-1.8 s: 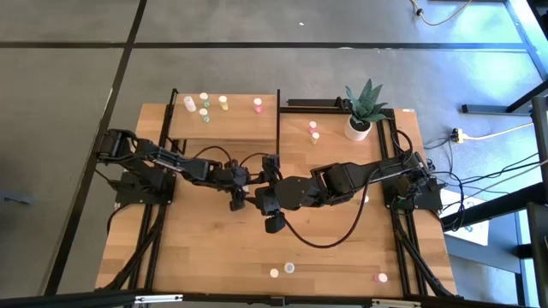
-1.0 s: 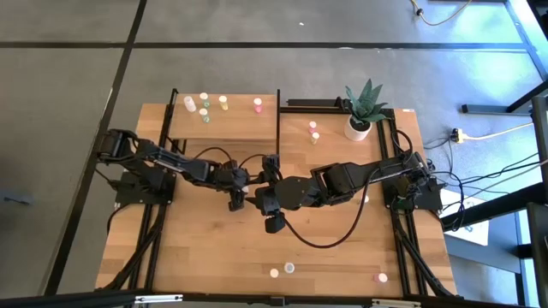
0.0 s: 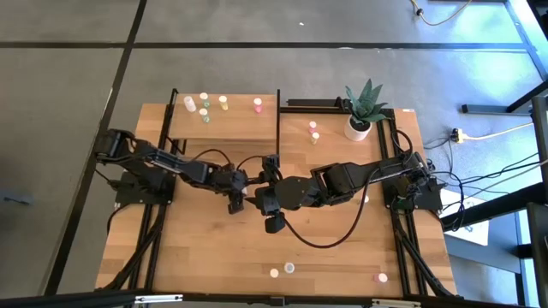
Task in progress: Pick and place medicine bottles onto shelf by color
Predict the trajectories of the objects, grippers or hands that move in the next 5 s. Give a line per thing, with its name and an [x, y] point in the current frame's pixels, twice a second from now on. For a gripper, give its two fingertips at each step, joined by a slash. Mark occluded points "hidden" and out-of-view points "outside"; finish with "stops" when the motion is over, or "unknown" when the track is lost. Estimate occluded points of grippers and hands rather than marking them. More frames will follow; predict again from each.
white medicine bottle: [244, 190] [239, 187] [233, 186] [235, 181] [213, 164] [198, 147] [193, 137] [189, 133] [184, 128] [189, 141] [195, 157]
robot's left gripper: [244, 189]/[246, 195] [245, 184]/[247, 191] [240, 182]/[242, 188] [242, 177]/[244, 183] [217, 158]/[222, 163] [200, 136]/[206, 139] [196, 131]/[203, 134] [194, 128]/[201, 131] [186, 120]/[193, 122] [194, 127]/[201, 132] [204, 151]/[209, 158]
robot's right gripper: [246, 198]/[245, 184] [245, 198]/[244, 184] [245, 198]/[244, 183] [245, 198]/[244, 183] [245, 198]/[244, 183] [245, 198]/[244, 183] [245, 198]/[244, 183] [245, 198]/[244, 184] [244, 197]/[244, 183] [244, 197]/[244, 183] [228, 187]/[231, 172]

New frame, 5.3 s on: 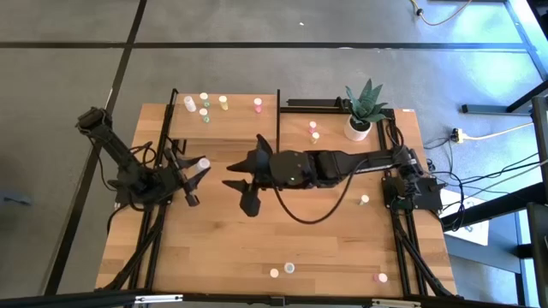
white medicine bottle: [200, 167] [205, 175] [210, 182] [210, 182] [210, 183] [210, 182] [211, 181] [211, 181] [214, 180] stops
robot's left gripper: [206, 159]/[210, 167] [212, 171]/[215, 179] [215, 177]/[218, 186] [216, 177]/[218, 185] [216, 177]/[219, 186] [216, 175]/[219, 184] [216, 175]/[219, 183] [216, 175]/[219, 183] [220, 175]/[223, 183] stops
robot's right gripper: [223, 180]/[227, 168] [217, 182]/[222, 172] [217, 194]/[219, 182] [216, 184]/[220, 174] [210, 184]/[215, 175] [209, 184]/[214, 175] [214, 182]/[216, 174] [215, 188]/[218, 174] [217, 179]/[226, 171] [217, 182]/[225, 174] [214, 184]/[222, 176]

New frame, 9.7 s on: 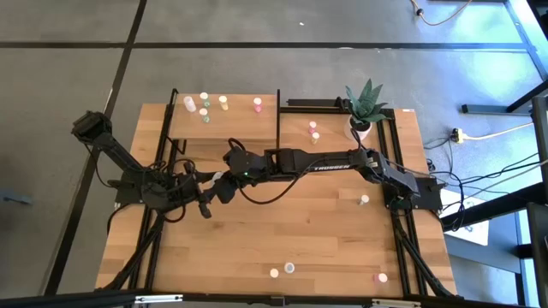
white medicine bottle: [217, 179] [217, 179] [217, 179] [217, 179] [217, 178] [217, 177] [217, 176] [218, 176] [223, 178] [229, 180] hidden
robot's left gripper: [222, 175]/[226, 184] [222, 175]/[226, 184] [222, 175]/[226, 184] [222, 175]/[226, 184] [222, 175]/[226, 184] [222, 174]/[226, 185] [221, 173]/[227, 187] [221, 172]/[227, 187] [221, 171]/[227, 187] [204, 165]/[213, 181] [201, 170]/[208, 187]
robot's right gripper: [216, 178]/[221, 173] [216, 178]/[221, 173] [216, 178]/[221, 173] [216, 178]/[221, 173] [216, 178]/[221, 172] [216, 178]/[221, 172] [216, 177]/[221, 172] [216, 177]/[221, 172] [223, 179]/[228, 174] [228, 184]/[233, 178] [229, 189]/[234, 183]

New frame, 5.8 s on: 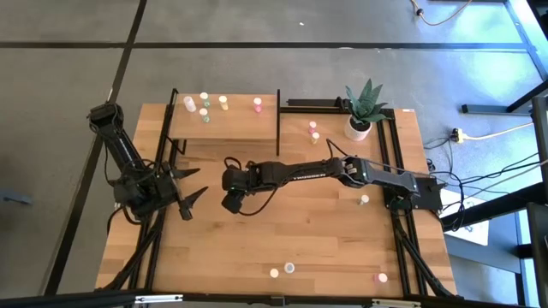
robot's left gripper: [201, 170]/[208, 187] [201, 171]/[209, 188] [201, 171]/[209, 188] [201, 171]/[209, 188] [201, 171]/[209, 188] [199, 168]/[207, 186] [193, 158]/[202, 177] [193, 158]/[201, 176] [215, 178]/[221, 197] [236, 189]/[237, 207] [227, 185]/[229, 200]
robot's right gripper: [231, 191]/[235, 184] [231, 189]/[235, 183] [229, 190]/[234, 183] [230, 192]/[234, 185] [230, 195]/[234, 186] [230, 197]/[236, 187] [230, 187]/[236, 176] [228, 182]/[233, 167] [234, 179]/[238, 163] [237, 197]/[238, 180] [237, 201]/[238, 184]

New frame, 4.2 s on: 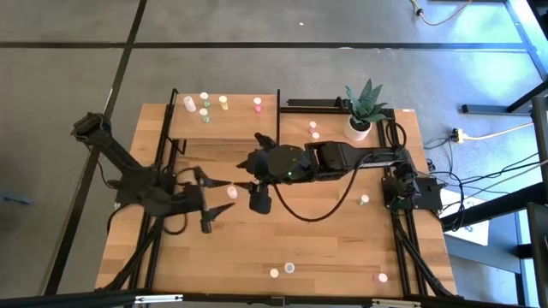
robot's right gripper: [234, 184]/[237, 168] [238, 202]/[239, 184] stops

